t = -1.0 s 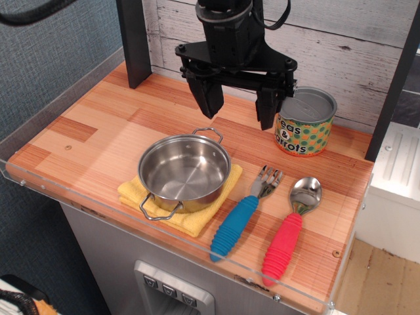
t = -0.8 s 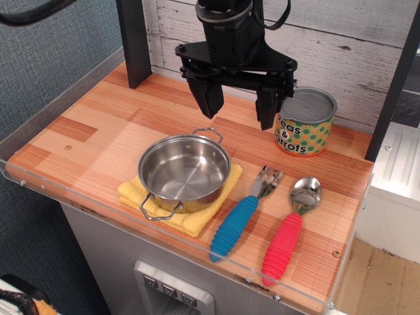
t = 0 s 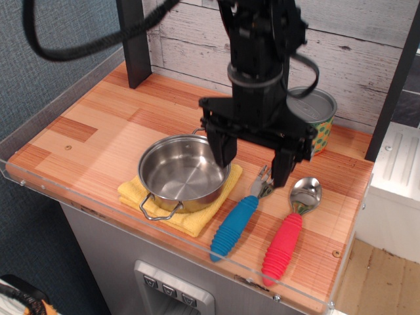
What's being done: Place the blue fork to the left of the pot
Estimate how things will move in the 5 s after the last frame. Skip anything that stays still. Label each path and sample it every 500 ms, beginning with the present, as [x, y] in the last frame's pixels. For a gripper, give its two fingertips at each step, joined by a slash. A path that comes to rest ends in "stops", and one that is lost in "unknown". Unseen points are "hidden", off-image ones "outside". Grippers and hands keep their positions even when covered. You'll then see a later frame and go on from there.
blue-handled fork: [244, 213] [244, 213] [244, 213] [244, 213] [251, 216] [250, 215] [247, 202] [245, 188] [224, 147] [150, 124] [98, 123]
red-handled spoon: [291, 230] [291, 230] [291, 230] [291, 230] [292, 230] [288, 222] stops
black robot gripper: [224, 166]/[279, 186] [222, 199]/[273, 219] [220, 213]/[270, 234] [219, 219]/[266, 240] [224, 223]/[263, 242] [231, 225]/[259, 239] [230, 212]/[257, 224] [227, 197]/[255, 208] [204, 157]/[232, 165] [132, 135]/[156, 142] [78, 135]/[100, 142]

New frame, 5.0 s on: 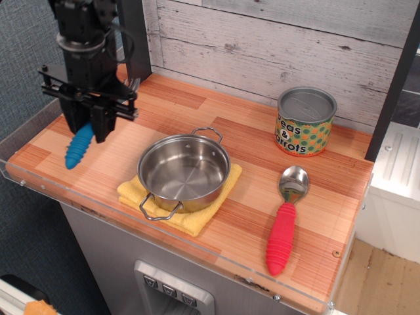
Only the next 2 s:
blue-handled fork: [98, 123] [100, 127] [104, 140] [106, 146] [106, 146]
black robot gripper: [78, 135]/[100, 142] [80, 137]/[100, 146] [85, 148]/[103, 158] [82, 149]/[110, 164] [80, 146]/[118, 159]

